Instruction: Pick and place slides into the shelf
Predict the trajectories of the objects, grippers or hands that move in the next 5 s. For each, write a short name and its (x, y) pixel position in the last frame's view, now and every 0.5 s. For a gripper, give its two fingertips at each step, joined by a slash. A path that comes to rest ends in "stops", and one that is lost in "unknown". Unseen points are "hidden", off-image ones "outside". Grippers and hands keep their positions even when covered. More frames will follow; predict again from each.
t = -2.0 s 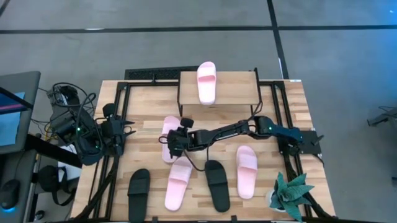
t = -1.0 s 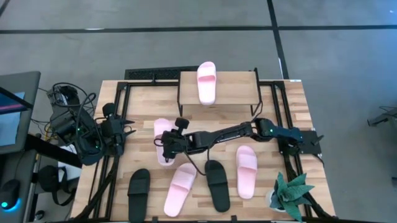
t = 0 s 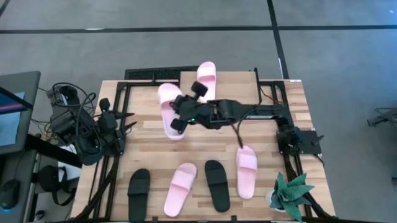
pink slide sandal: (172, 111) (194, 100) (215, 91) (233, 86) (233, 94) (231, 89) (229, 86) (228, 83) (226, 83) stops
robot's left gripper: (135, 114)/(138, 121) (133, 103)/(138, 110) (135, 99)/(140, 105) (137, 98)/(142, 104) stops
robot's right gripper: (178, 98)/(178, 98) (201, 85)/(201, 85) (222, 73)/(222, 73) (242, 74)/(242, 74) (239, 82)/(239, 82) (237, 79)/(237, 79) (234, 75)/(234, 75) (233, 73)/(233, 73) (230, 74)/(230, 74) (230, 74)/(230, 74) (228, 77)/(228, 77)

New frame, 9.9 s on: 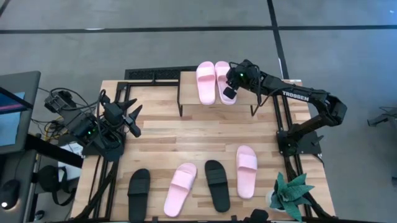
robot's left gripper: (138, 99)/(143, 104) (138, 100)/(143, 105) (138, 100)/(143, 105) (138, 100)/(144, 105) (148, 126)/(151, 132) (147, 161)/(147, 168) (146, 184)/(146, 191) (142, 191)/(143, 198) (138, 190)/(139, 195) (138, 189)/(138, 195) (137, 184)/(138, 189)
robot's right gripper: (227, 78)/(230, 74) (226, 79)/(229, 74) (223, 78)/(227, 72) (225, 80)/(228, 73) (234, 100)/(236, 93) (230, 122)/(230, 115) (231, 124)/(231, 117) (232, 118)/(232, 111) stops

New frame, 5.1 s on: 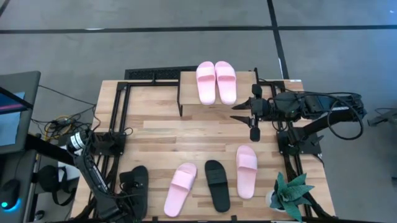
black slide sandal: (138, 193) (137, 189) (137, 188) (140, 185) (146, 178) (154, 166) (164, 155) (178, 146) (188, 138) (196, 132) (198, 134)
robot's left gripper: (138, 185)/(139, 190) (134, 180)/(135, 185) (134, 179)/(135, 182) (133, 176)/(134, 176) (142, 172)/(142, 172) (150, 162)/(150, 162) (161, 142)/(161, 142) (176, 134)/(176, 134) (190, 126)/(190, 126) (197, 123)/(197, 123) (197, 124)/(197, 124)

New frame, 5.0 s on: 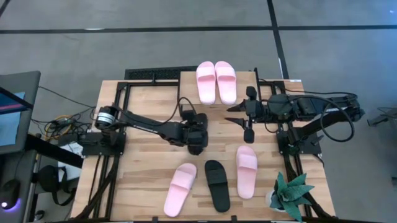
black slide sandal: (198, 134) (195, 129) (193, 129) (192, 127) stops
robot's left gripper: (197, 124)/(197, 124) (194, 120)/(194, 120) (193, 121)/(193, 121) (193, 121)/(193, 121) (192, 117)/(192, 117) (192, 116)/(192, 118) (192, 117)/(192, 120) (192, 118)/(192, 123) (196, 120)/(196, 124) (193, 124)/(192, 129) (195, 122)/(194, 127)

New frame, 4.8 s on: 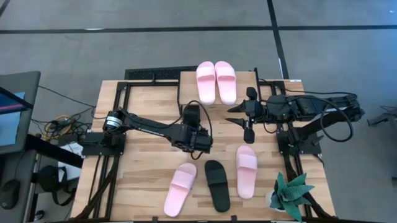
robot's left gripper: (193, 124)/(193, 129) (196, 122)/(195, 127) (184, 125)/(183, 130) (169, 126)/(169, 131) (149, 127)/(149, 132) (152, 125)/(152, 129) (153, 125)/(153, 130) (153, 124)/(153, 129) stops
robot's right gripper: (226, 118)/(226, 112) (226, 118)/(226, 112) (228, 131)/(228, 124) (221, 146)/(221, 139) (206, 141)/(206, 134) (202, 146)/(203, 141) (217, 162)/(217, 157) (223, 168)/(223, 163) (218, 181)/(218, 175) (218, 185)/(218, 180) (218, 186)/(217, 180)

